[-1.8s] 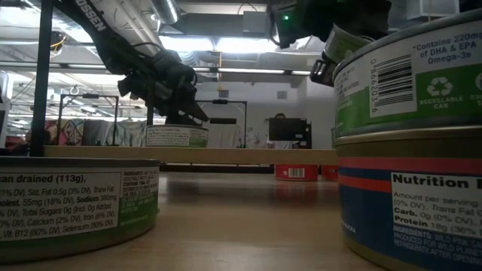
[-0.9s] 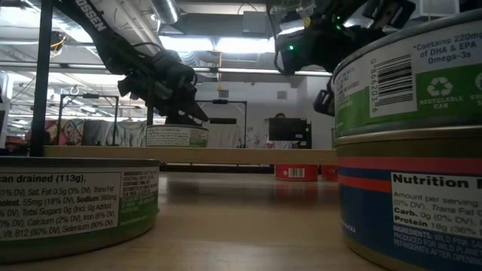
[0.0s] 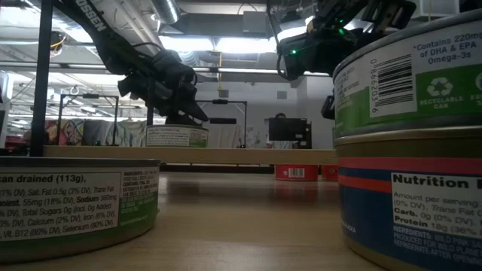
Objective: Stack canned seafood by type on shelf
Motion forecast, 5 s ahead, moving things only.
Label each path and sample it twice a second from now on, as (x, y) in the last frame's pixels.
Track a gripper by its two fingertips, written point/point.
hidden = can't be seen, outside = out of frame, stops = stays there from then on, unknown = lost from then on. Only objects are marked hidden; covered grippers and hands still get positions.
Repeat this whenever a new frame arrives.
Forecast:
right gripper: (325, 116)/(383, 108) (325, 120)/(384, 112) (325, 122)/(384, 114) (326, 122)/(384, 114) (326, 122)/(384, 114) (329, 123)/(386, 115) (328, 120)/(386, 113) (328, 119)/(386, 112) (317, 111)/(379, 106) (313, 108)/(377, 104) (313, 107)/(377, 103)

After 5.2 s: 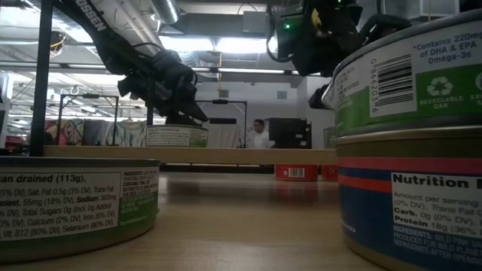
right gripper: (312, 107)/(377, 102) (316, 107)/(379, 103) (320, 107)/(383, 105) (323, 104)/(387, 102) (329, 95)/(378, 89) (332, 101)/(369, 95) (334, 118)/(366, 116) (339, 139)/(369, 137) (342, 153)/(369, 152) (343, 161)/(369, 159) (343, 163)/(368, 161)

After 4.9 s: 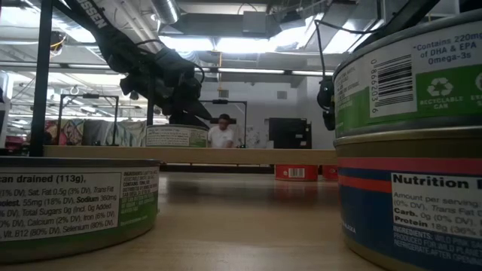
red seafood can: (342, 171) (345, 171) (346, 171) (338, 171) (337, 171) (340, 171) (340, 171) (340, 171) (338, 170) (333, 161) (324, 145)
right gripper: (343, 163)/(368, 161) (343, 163)/(368, 162) (341, 163)/(365, 162) (332, 162)/(358, 162) (329, 162)/(356, 162) (328, 163)/(357, 163) (328, 164)/(357, 164) (327, 165)/(357, 165) (327, 164)/(356, 164) (325, 155)/(352, 156) (318, 139)/(345, 142)

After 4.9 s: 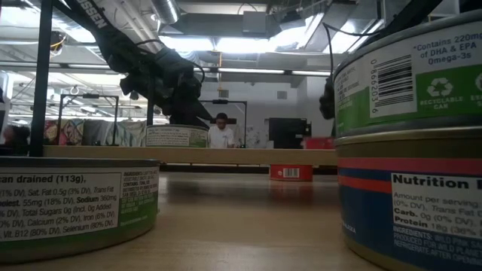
red seafood can: (326, 148) (316, 136) (308, 128) (307, 132) (309, 137) stops
right gripper: (319, 142)/(346, 144) (312, 131)/(337, 134) (306, 123)/(331, 127) (304, 126)/(330, 130) (306, 131)/(331, 135) (306, 131)/(332, 135) (304, 132)/(332, 135) (300, 133)/(330, 134) (291, 142)/(324, 142) (280, 156)/(313, 156) (279, 161)/(310, 161)

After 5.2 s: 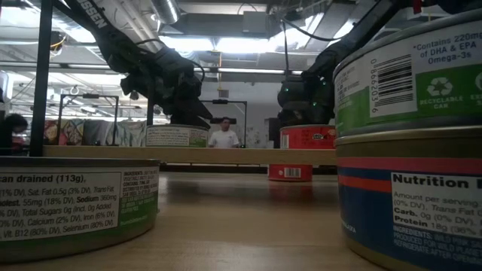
red seafood can: (290, 171) (290, 171) (289, 163) (287, 156) (286, 148) (283, 129) (289, 115) (303, 101) (307, 102) (308, 107) (310, 112)
right gripper: (279, 163)/(309, 163) (279, 164)/(309, 164) (279, 157)/(308, 158) (279, 150)/(307, 152) (279, 143)/(306, 145) (279, 124)/(305, 130) (283, 112)/(311, 117) (289, 101)/(324, 104) (291, 102)/(328, 103) (291, 104)/(329, 105) (292, 107)/(330, 107)

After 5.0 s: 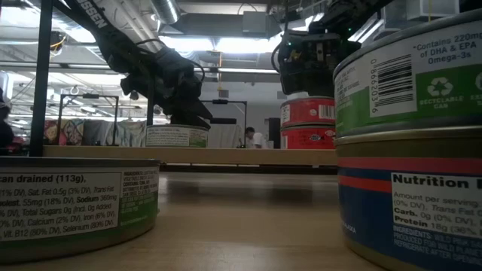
left gripper: (210, 129)/(213, 118) (170, 114)/(183, 108) (131, 100)/(153, 99) (91, 85)/(123, 89) (71, 94)/(89, 100) (43, 87)/(56, 94) (4, 64)/(26, 68) outside outside outside outside
right gripper: (292, 107)/(330, 107) (291, 99)/(326, 100) (290, 90)/(321, 92) (288, 82)/(317, 85) (286, 80)/(313, 83) (286, 68)/(311, 73) (302, 36)/(325, 45) (331, 17)/(352, 24) outside outside outside

